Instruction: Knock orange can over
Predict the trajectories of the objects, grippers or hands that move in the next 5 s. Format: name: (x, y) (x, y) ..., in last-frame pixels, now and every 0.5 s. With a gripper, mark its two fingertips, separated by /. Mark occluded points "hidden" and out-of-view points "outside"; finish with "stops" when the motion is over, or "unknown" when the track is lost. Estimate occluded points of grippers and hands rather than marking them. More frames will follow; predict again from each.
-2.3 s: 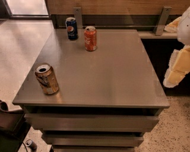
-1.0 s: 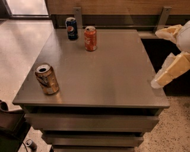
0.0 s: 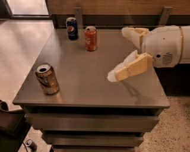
robot gripper: (110, 78)/(124, 31) (105, 75)/(120, 28) (96, 75)/(113, 31) (86, 79)/(105, 40) (76, 84)/(97, 47) (67, 89)/(87, 53) (59, 91)/(80, 55) (53, 92)/(75, 56) (47, 93)/(70, 57) (43, 92)/(65, 59) (43, 86)/(58, 63)

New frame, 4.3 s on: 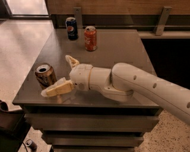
orange can: (47, 79) (47, 78) (47, 77) (47, 77) (46, 77) (47, 76) (51, 73) (56, 70) (59, 69) (63, 67) (63, 70)
robot gripper: (44, 94)/(67, 57) (43, 88)/(61, 61) (42, 83)/(54, 65) (42, 82)/(52, 66) (41, 81)/(50, 66) (42, 80)/(50, 66) (47, 77)/(55, 64) (51, 75)/(58, 61) (54, 73)/(60, 60) (58, 71)/(62, 59) (58, 75)/(62, 63)

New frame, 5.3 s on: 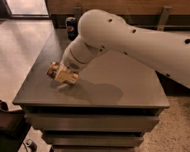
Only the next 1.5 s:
orange can: (63, 74) (62, 78) (61, 78) (61, 78)
robot gripper: (57, 80)/(61, 67) (58, 84)/(60, 72) (56, 85)/(59, 72) (56, 85)/(59, 72)

